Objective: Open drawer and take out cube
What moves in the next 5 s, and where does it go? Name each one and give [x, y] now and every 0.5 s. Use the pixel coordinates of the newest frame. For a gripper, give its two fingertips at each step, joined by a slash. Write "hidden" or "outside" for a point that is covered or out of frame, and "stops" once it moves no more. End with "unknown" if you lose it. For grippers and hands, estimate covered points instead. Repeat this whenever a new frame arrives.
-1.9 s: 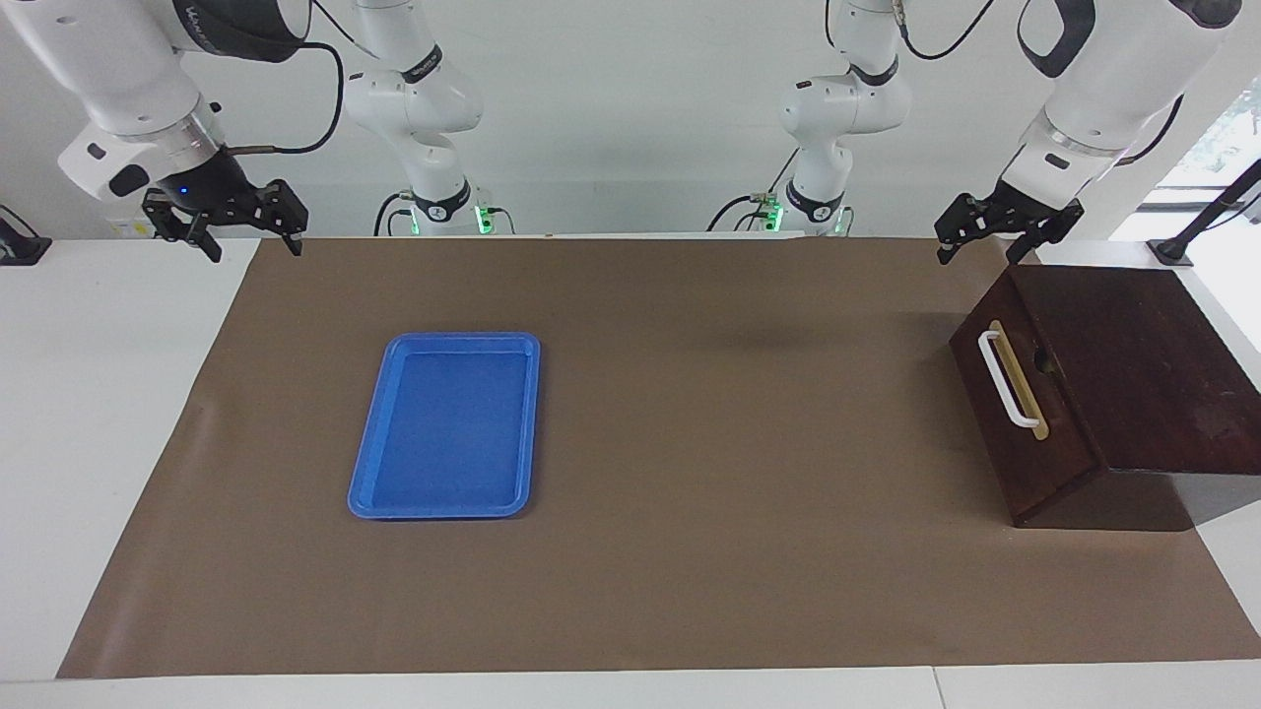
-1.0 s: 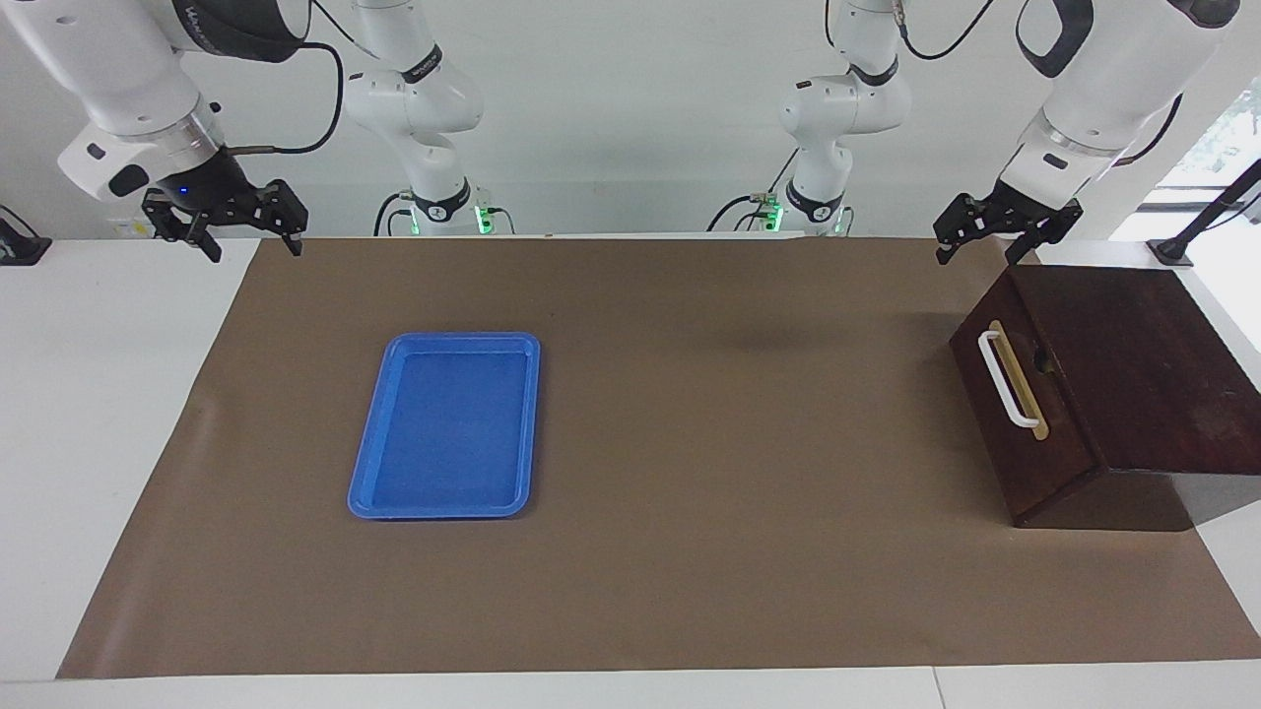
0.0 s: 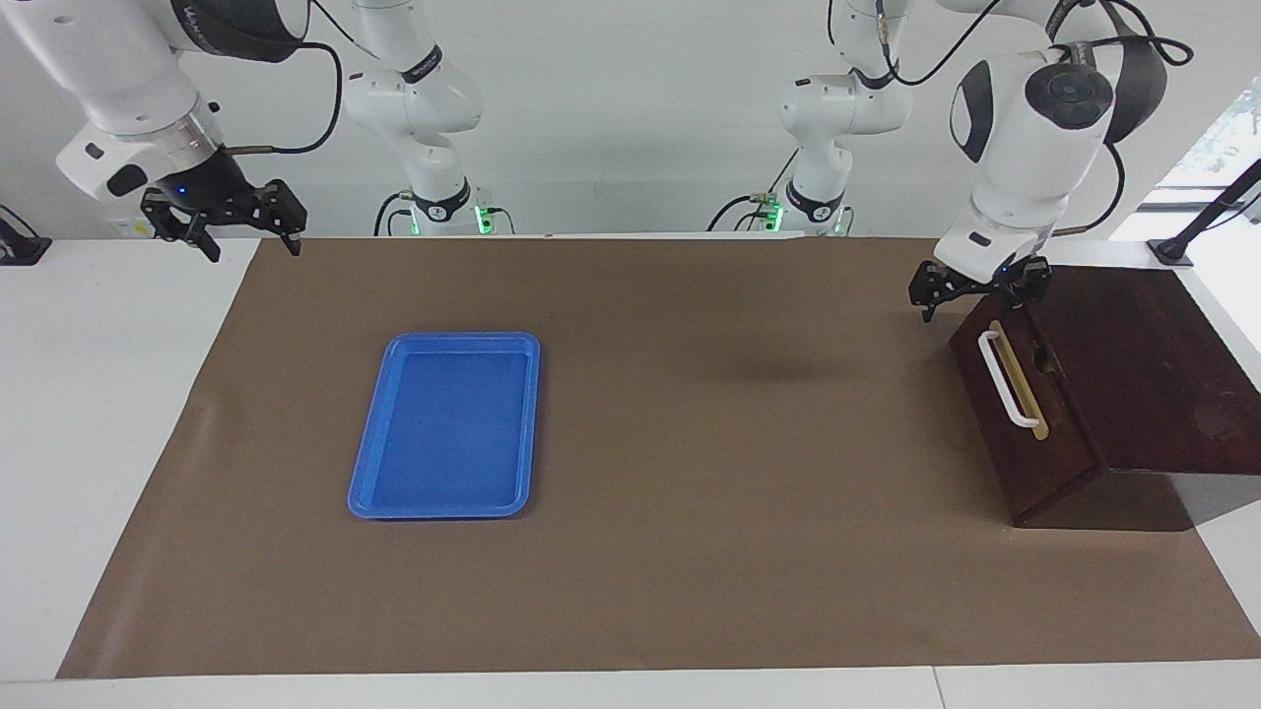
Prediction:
yellow cube: hidden hidden hidden hidden hidden hidden [1032, 370] [1021, 370] [1007, 368] [987, 366] [975, 366]
wooden drawer with white handle: [1090, 384] [1090, 384] [1090, 384] [1090, 384] [1090, 384] [1090, 384] [1072, 384] [1042, 384] [1027, 383] [1008, 382] [997, 382]
robot's left gripper: [931, 308]/[999, 305] [929, 380]/[997, 377] [950, 395]/[1017, 391] [951, 396]/[1018, 393] [953, 397]/[1018, 394] [948, 399]/[1013, 397] [934, 400]/[999, 400] [904, 402]/[967, 402] [880, 396]/[942, 396] [858, 393]/[919, 395] [855, 392]/[916, 393]

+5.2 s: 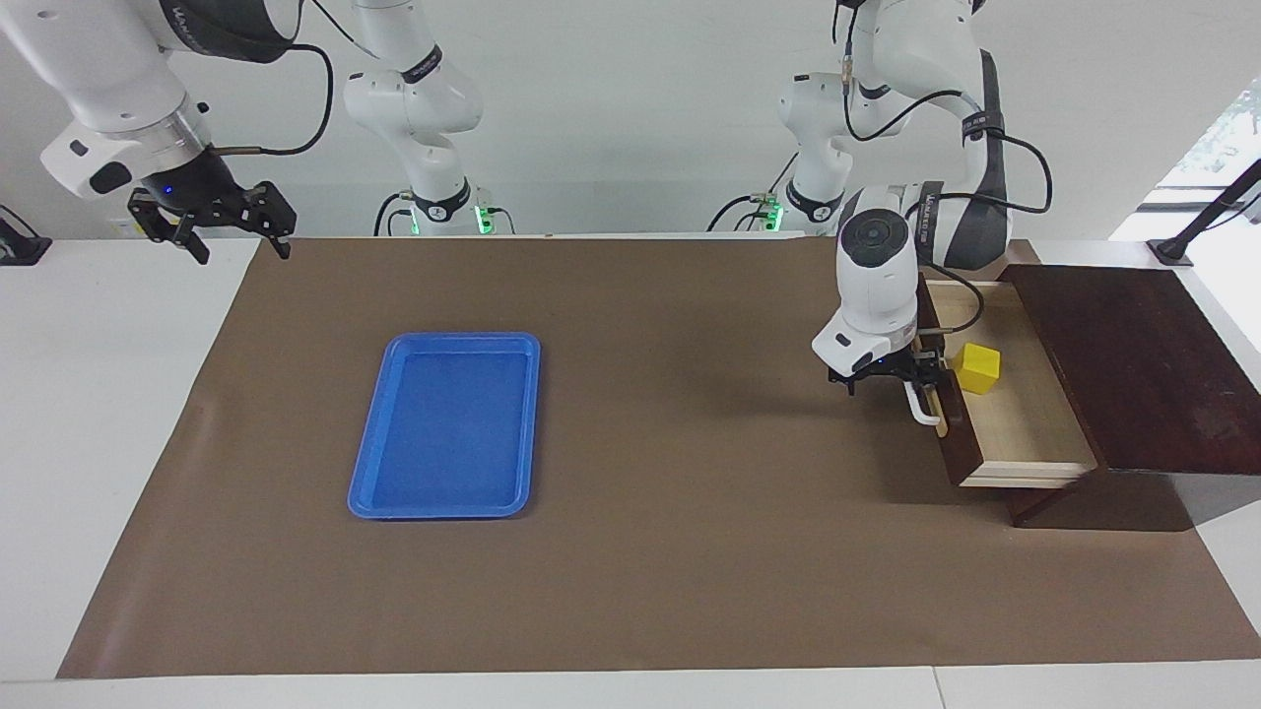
robot's left gripper: [855, 390]/[917, 391] [864, 366]/[930, 365] [892, 335]/[957, 322] [973, 348]/[1006, 308] [996, 363]/[999, 315] [987, 374]/[990, 327] [988, 387]/[990, 341] [983, 389]/[986, 344] [979, 383]/[981, 355] [989, 381]/[991, 354] [992, 367]/[987, 337]

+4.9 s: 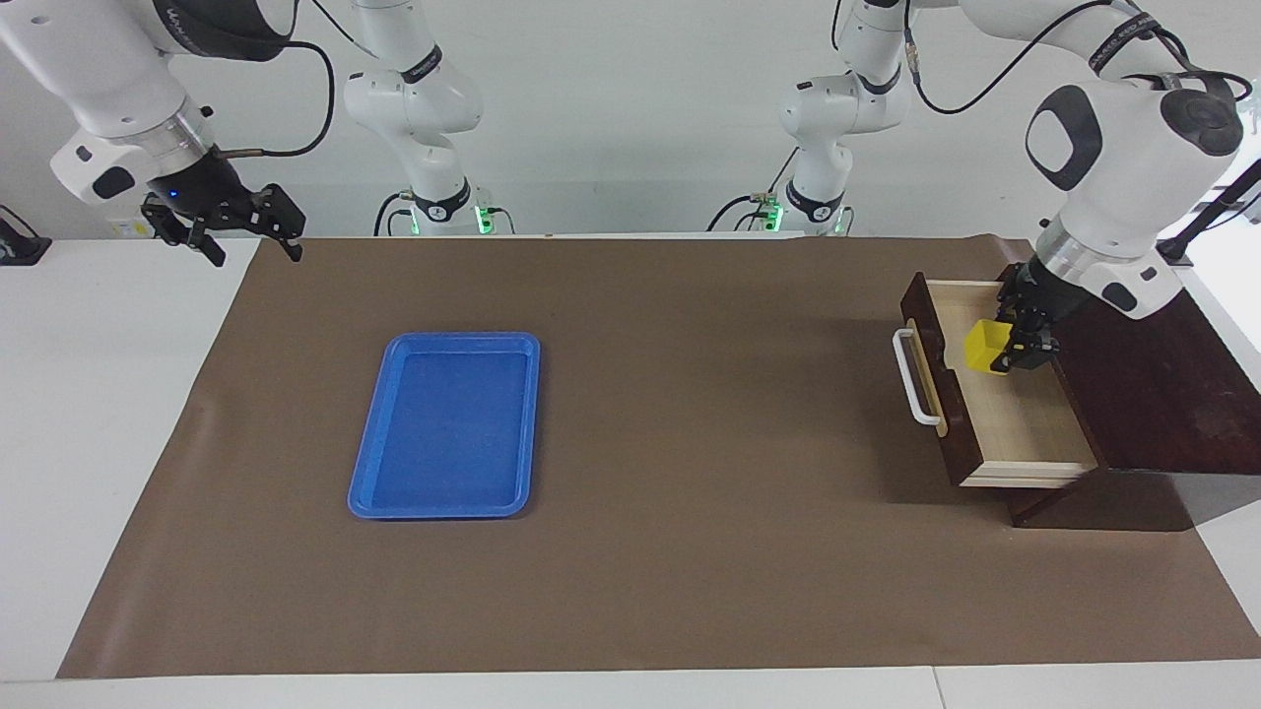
yellow cube: [989, 345] [850, 342] [771, 341] [739, 337] [725, 337] stops
robot's left gripper: [1006, 366]/[1001, 337] [876, 364]/[867, 331] [780, 362]/[768, 331] [756, 358]/[746, 327] [742, 359]/[733, 327] stops
robot's right gripper: [220, 261]/[292, 255] [299, 276]/[356, 285] [441, 293]/[476, 320] [569, 321]/[594, 358] [625, 332]/[636, 377] [665, 326]/[668, 374] [699, 326]/[702, 376] [703, 326]/[706, 376] [708, 322]/[714, 370] stops

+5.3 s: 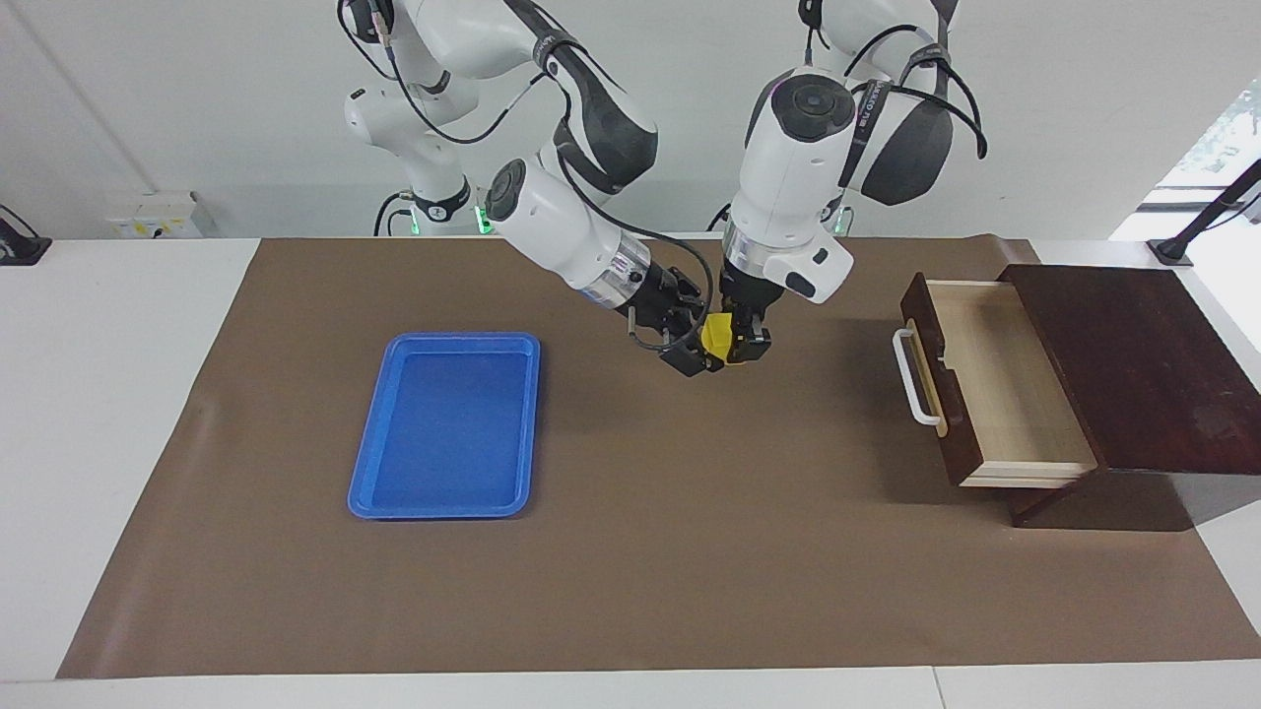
yellow cube: [717, 337] [717, 337] [717, 337] [715, 341] [713, 347] [603, 403] [483, 439] [471, 455] [475, 454] [467, 424] [462, 410]
wooden drawer with white handle: [997, 382] [997, 382] [997, 382] [997, 382] [997, 382] [997, 382] [997, 382] [1001, 382] [1023, 382] [1070, 383] [1091, 384]
robot's left gripper: [736, 360]/[728, 329] [737, 360]/[729, 329] [737, 361]/[729, 330] [737, 366]/[727, 319] [741, 369]/[730, 316] [784, 393]/[774, 339] [860, 403]/[849, 351] [913, 411]/[901, 360] [960, 409]/[949, 360] [1022, 406]/[1010, 358] [1040, 402]/[1027, 354]
robot's right gripper: [716, 327]/[720, 369] [718, 339]/[721, 369] [719, 340]/[722, 370] [722, 338]/[725, 368] [706, 350]/[707, 381] [616, 394]/[610, 429] [481, 434]/[470, 470] [479, 460]/[473, 493] [477, 451]/[473, 483] [468, 413]/[466, 443] [455, 408]/[450, 435]

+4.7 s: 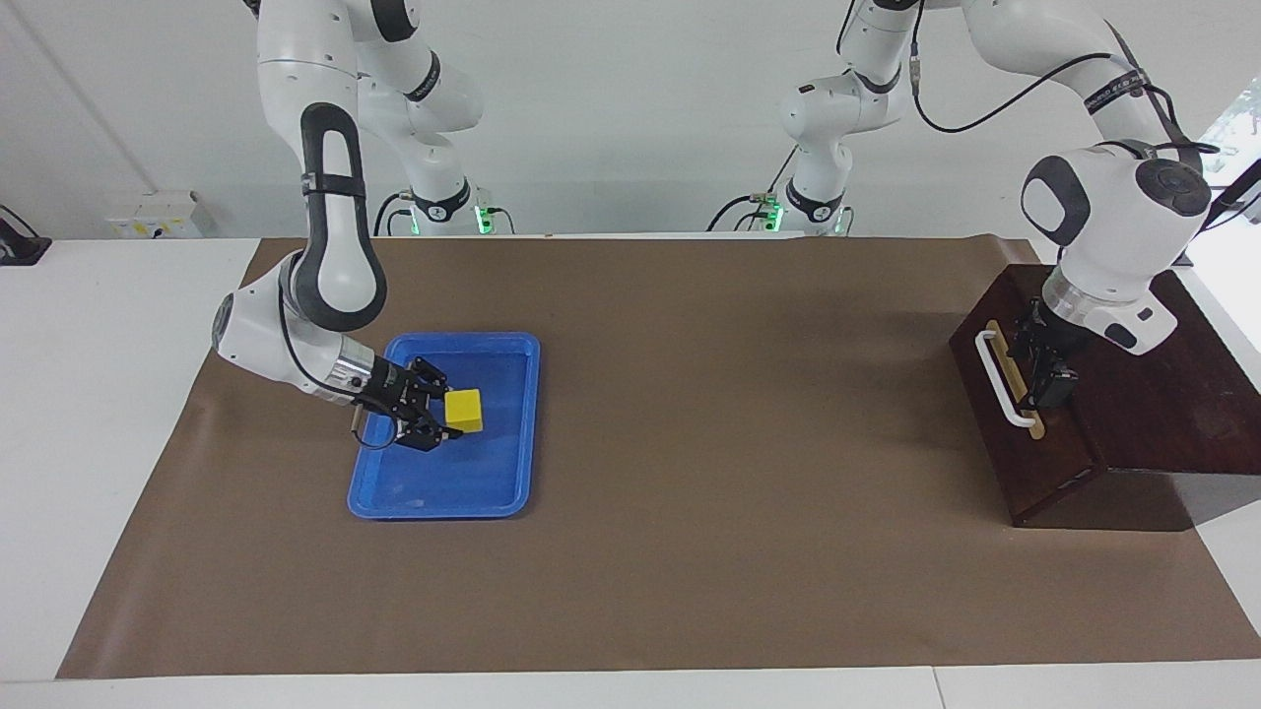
robot's left gripper: [1037, 403]/[1025, 355] [1038, 402]/[1026, 354] [993, 403]/[995, 356] [982, 358]/[1009, 320] [978, 308]/[1032, 289] [955, 298]/[1011, 290] [930, 283]/[988, 278] [925, 278]/[985, 273] stops
robot's right gripper: [456, 404]/[454, 432] [464, 408]/[460, 435] [468, 406]/[464, 432] [467, 399]/[461, 438] [468, 397]/[460, 440] [444, 365]/[445, 413] [365, 328]/[397, 361] [272, 295]/[343, 299] [231, 272]/[309, 261] [241, 264]/[313, 255] [235, 245]/[309, 238]

